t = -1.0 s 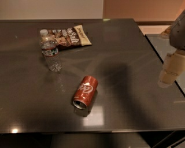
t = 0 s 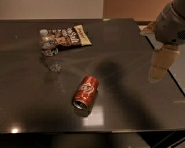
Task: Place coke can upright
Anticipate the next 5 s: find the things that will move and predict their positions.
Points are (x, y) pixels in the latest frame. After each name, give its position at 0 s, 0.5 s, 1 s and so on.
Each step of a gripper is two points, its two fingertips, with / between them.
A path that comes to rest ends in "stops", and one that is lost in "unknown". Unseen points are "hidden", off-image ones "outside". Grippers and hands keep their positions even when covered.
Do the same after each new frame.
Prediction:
red coke can: (86, 92) (86, 92) (86, 92) (86, 92) (86, 92) (86, 92) (86, 92) (84, 91) (87, 88) (89, 77) (88, 66)
robot gripper: (140, 33)/(152, 82) (115, 35)/(134, 82) (90, 40)/(117, 88) (77, 54)/(111, 94) (64, 69)/(104, 101) (61, 77)/(101, 104) (62, 86)/(96, 105) (71, 91)/(89, 102) (74, 88)/(92, 99) (76, 73)/(92, 87) (75, 58)/(89, 75)

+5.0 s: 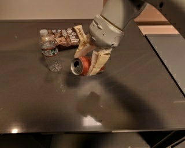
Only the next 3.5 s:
red coke can: (88, 66) (87, 65) (87, 65) (90, 67) (92, 69) (96, 69) (98, 69) (99, 70)
robot gripper: (75, 58)/(89, 75) (77, 53)/(87, 72) (81, 51)/(87, 71) (87, 52)/(90, 72) (92, 54)/(93, 72) (97, 55)/(97, 72) (100, 56)/(99, 72) (101, 56)/(100, 73)

